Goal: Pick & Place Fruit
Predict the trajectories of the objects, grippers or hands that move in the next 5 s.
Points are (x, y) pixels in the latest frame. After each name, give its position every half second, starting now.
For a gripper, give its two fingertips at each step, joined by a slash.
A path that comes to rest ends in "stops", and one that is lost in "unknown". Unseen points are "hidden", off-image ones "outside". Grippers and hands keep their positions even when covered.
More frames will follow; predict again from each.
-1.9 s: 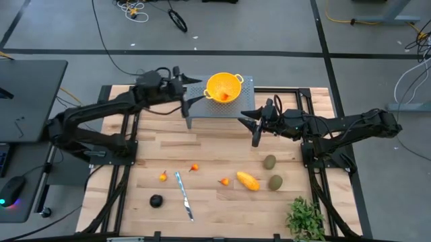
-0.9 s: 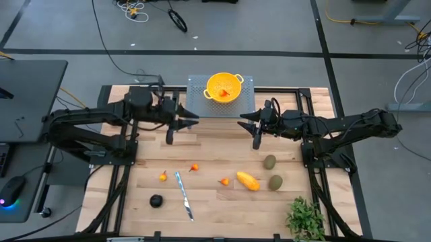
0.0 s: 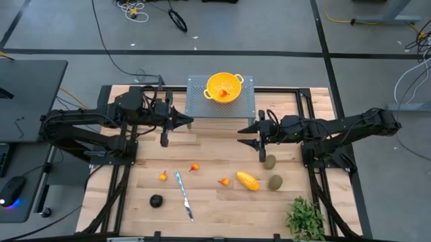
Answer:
robot's right gripper: (238, 141)/(238, 133) (240, 156)/(239, 143) (239, 157)/(239, 142) (232, 165)/(232, 150) (226, 182)/(225, 166) (222, 188)/(222, 174) (223, 192)/(222, 177) (224, 190)/(223, 176) (224, 188)/(223, 175) stops

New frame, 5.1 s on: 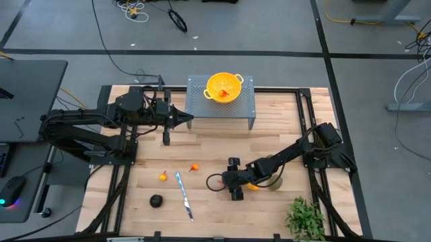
small red-orange pear: (224, 182) (224, 182) (223, 183) (222, 182) (221, 177) (221, 166) (221, 148) (221, 132) (224, 116) (234, 95) (238, 83)
robot's left gripper: (193, 116)/(193, 117) (193, 117)/(193, 117) (193, 117)/(193, 117) (193, 117)/(193, 117) (193, 116)/(193, 117) (193, 116)/(193, 118) (193, 116)/(193, 117) (193, 116)/(193, 117) (193, 115)/(193, 116) (193, 113)/(193, 113) (192, 107)/(192, 108)
robot's right gripper: (224, 187)/(224, 177) (224, 186)/(224, 178) (224, 186)/(223, 179) (222, 186)/(221, 179) (221, 184)/(220, 177) (220, 168)/(220, 161) (221, 153)/(222, 146) (219, 137)/(220, 131) (223, 117)/(225, 110) (232, 98)/(234, 92) (237, 84)/(241, 79)

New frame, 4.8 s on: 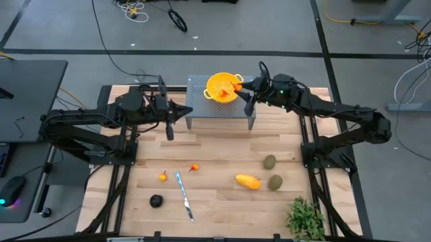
small red-orange pear: (238, 87) (238, 78) (231, 81) (227, 85) (223, 89) (220, 93) stops
robot's left gripper: (192, 108)/(193, 109) (191, 103)/(191, 104) (191, 102)/(191, 102) (191, 101)/(191, 102) (191, 101)/(191, 102) (191, 101)/(191, 102) (191, 101)/(191, 102) (193, 111)/(193, 113) (194, 119)/(194, 120) (199, 142)/(199, 142) (197, 151)/(197, 151)
robot's right gripper: (235, 90)/(238, 84) (234, 81)/(237, 76) (228, 85)/(231, 80) (228, 85)/(233, 77) (227, 87)/(233, 77) (227, 91)/(232, 81) (230, 103)/(233, 94) (244, 109)/(246, 101) (253, 112)/(253, 106) (252, 114)/(253, 108) (253, 117)/(252, 111)

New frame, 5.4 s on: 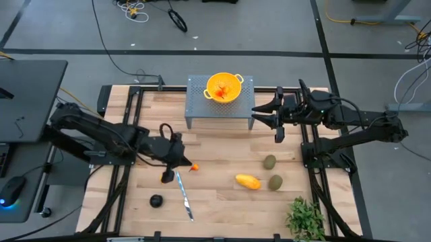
robot's left gripper: (191, 165)/(191, 165) (191, 175)/(191, 175) (192, 172)/(192, 172) (193, 170)/(193, 170) (194, 177)/(194, 177) (193, 178)/(193, 178) (187, 174)/(187, 174) (190, 166)/(190, 168) (190, 162)/(190, 169) (192, 160)/(193, 170) (194, 160)/(195, 170)
robot's right gripper: (252, 115)/(252, 109) (252, 119)/(252, 113) (264, 126)/(263, 125) (269, 126)/(269, 125) stops

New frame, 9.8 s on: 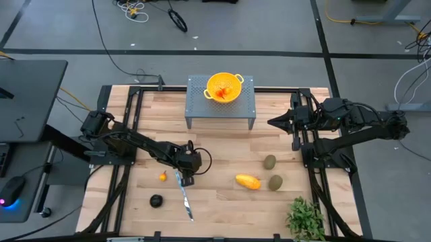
small red-orange pear: hidden hidden hidden (209, 158) (208, 148) (206, 137) (205, 125) (203, 110) (204, 95) (204, 83) (203, 74)
robot's left gripper: (194, 166)/(195, 172) (202, 164)/(202, 170) (210, 159)/(209, 166) (210, 153)/(210, 160) (207, 140)/(207, 147) (206, 136)/(207, 143) (204, 121)/(206, 128) (202, 107)/(204, 114) (204, 90)/(207, 96) (202, 79)/(206, 85) (203, 72)/(206, 78)

